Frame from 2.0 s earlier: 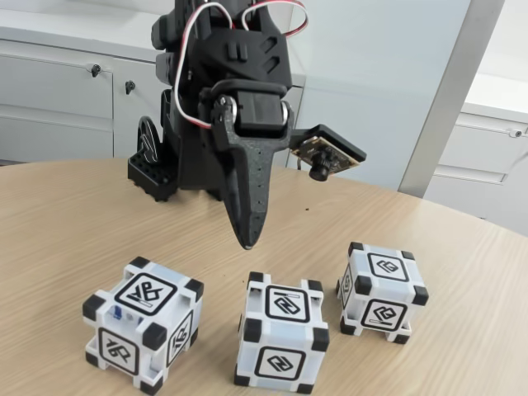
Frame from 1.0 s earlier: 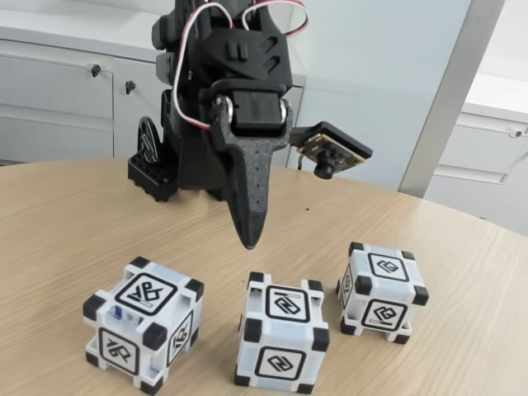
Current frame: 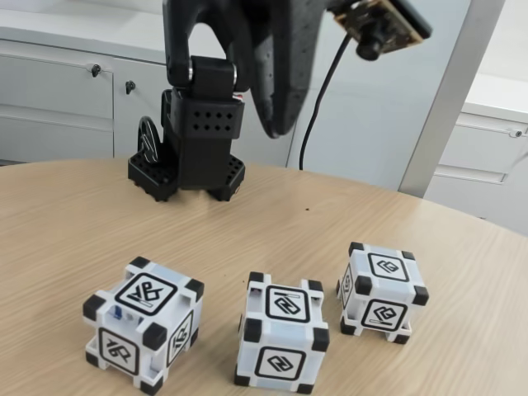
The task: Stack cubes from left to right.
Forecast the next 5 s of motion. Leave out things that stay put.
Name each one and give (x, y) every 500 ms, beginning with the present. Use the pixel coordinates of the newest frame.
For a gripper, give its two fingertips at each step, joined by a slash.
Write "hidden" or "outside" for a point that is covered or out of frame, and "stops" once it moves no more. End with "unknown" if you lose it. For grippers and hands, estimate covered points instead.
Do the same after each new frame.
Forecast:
white cube with black corners and loop symbol: (382, 292) (382, 292) (382, 292) (382, 292) (381, 292) (374, 291) (367, 290) (375, 279) (369, 232) (130, 206) (115, 281)
black robot gripper: (272, 135)/(280, 133) (313, 155)/(391, 153) (340, 182)/(470, 184) (320, 231)/(441, 245) (346, 258)/(477, 260) (337, 268)/(445, 275) (329, 277)/(413, 290) (334, 265)/(420, 283) (324, 209)/(423, 233) (124, 188)/(160, 221) (107, 257)/(140, 307)

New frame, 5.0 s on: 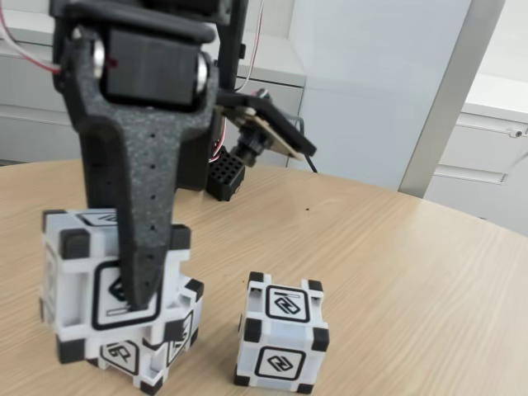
white cube with black corners and loop symbol: (115, 281) (139, 251) (144, 249) (149, 266) (149, 266) (149, 266) (149, 266) (145, 265) (141, 264) stops
black robot gripper: (107, 257)/(140, 307) (128, 229)/(170, 277) (131, 226)/(173, 276) (133, 233)/(191, 299) (130, 202)/(219, 247) (199, 198)/(342, 205) (268, 195)/(464, 163) (255, 237)/(433, 216) (242, 280)/(401, 269) (231, 314)/(370, 315) (229, 319)/(340, 330)

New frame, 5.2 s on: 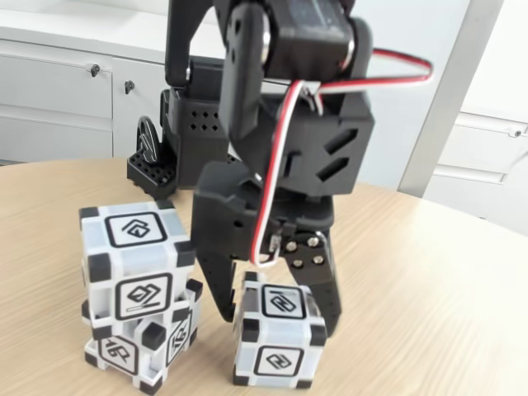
white cube with black corners and paperclip symbol: (278, 331) (260, 330) (283, 343) (328, 328) (292, 226) (238, 132) (201, 150) (161, 153) (149, 148) (150, 180) (151, 188)
black robot gripper: (229, 321)/(328, 336) (224, 323)/(309, 347) (243, 331)/(344, 373) (284, 306)/(406, 361) (252, 224)/(368, 266) (205, 151)/(307, 179) (177, 162)/(261, 192) (142, 161)/(208, 191) (127, 157)/(193, 187) (128, 174)/(200, 209) (128, 178)/(219, 215)

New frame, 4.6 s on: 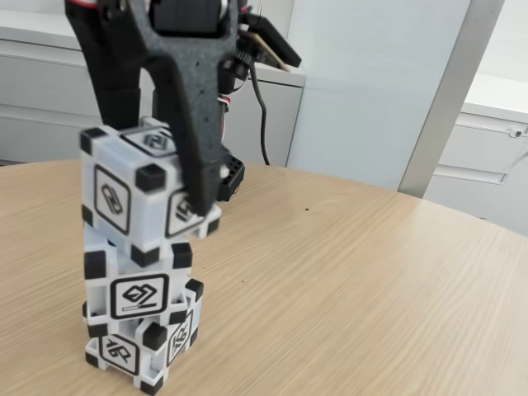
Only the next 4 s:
black robot gripper: (128, 178)/(202, 215) (128, 178)/(223, 215) (139, 48)/(199, 36) (189, 47)/(232, 39) (239, 46)/(264, 42) (289, 45)/(297, 45) (275, 233)/(280, 235) (257, 244)/(262, 245) (256, 245)/(262, 246)

